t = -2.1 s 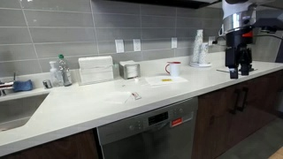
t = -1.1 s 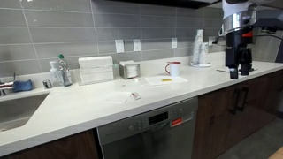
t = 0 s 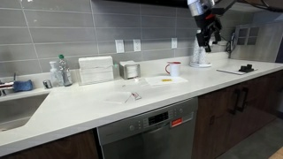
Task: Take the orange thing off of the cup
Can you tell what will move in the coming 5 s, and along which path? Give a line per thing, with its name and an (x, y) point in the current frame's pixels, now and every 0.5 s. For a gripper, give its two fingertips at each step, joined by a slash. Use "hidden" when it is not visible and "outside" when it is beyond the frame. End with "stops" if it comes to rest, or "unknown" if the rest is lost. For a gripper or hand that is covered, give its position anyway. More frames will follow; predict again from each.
gripper: (218, 41)/(209, 51) (198, 39)/(190, 51) (188, 41)/(181, 54) (188, 41)/(181, 53) (185, 44)/(178, 55) (180, 50)/(173, 61) (180, 52)/(174, 62) (176, 53)/(172, 64) (174, 55)/(171, 66) (174, 58)/(172, 65) (173, 61)/(173, 62)

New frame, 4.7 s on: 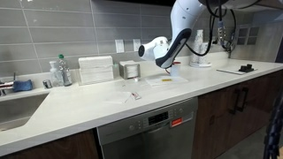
small orange packet: (172, 63) (170, 63) (165, 60) (163, 63) (161, 66) (159, 69) (157, 73) (155, 77) (154, 80) stops
gripper: (173, 59)/(173, 64) (172, 61)/(172, 61) (165, 57)/(165, 57) (162, 58)/(162, 58) (161, 59)/(161, 59) (161, 65)/(161, 65) (160, 69)/(160, 69) (156, 73)/(156, 74) (152, 74)/(151, 79) (147, 60)/(143, 69) (146, 59)/(139, 65)

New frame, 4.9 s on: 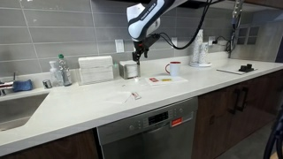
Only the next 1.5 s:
gripper: (146, 58)/(139, 64) (153, 65)/(145, 69) (169, 55)/(161, 59) (180, 45)/(173, 47)

